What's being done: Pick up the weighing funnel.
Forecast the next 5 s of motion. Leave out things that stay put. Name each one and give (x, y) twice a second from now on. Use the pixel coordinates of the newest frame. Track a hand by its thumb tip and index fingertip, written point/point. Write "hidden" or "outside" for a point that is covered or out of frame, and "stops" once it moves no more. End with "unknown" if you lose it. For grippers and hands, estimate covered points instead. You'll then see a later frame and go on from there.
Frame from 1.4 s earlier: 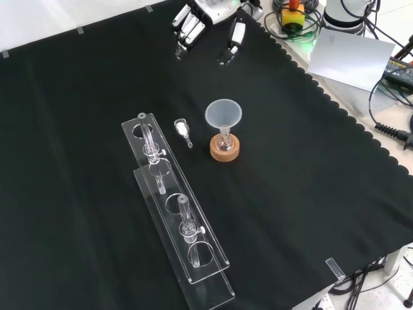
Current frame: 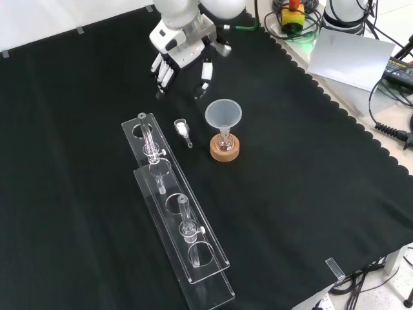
white five-fingered robot hand: (197, 98)/(159, 97) (195, 111)/(157, 114) (193, 120)/(160, 121) (194, 122)/(161, 123) (193, 123)/(162, 126) (193, 126)/(164, 129) (194, 128)/(165, 131) (193, 129)/(166, 133) (192, 130)/(167, 133) (193, 131)/(171, 134) (195, 131)/(175, 134)

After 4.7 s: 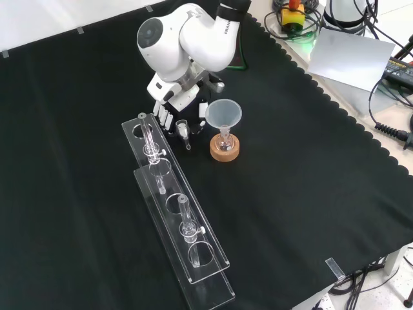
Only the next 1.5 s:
glass weighing funnel with white powder: (184, 132) (187, 130) (183, 114) (180, 98)
white five-fingered robot hand: (194, 132)/(173, 135) (196, 130)/(176, 133) (192, 116)/(172, 116) (191, 100)/(169, 98)

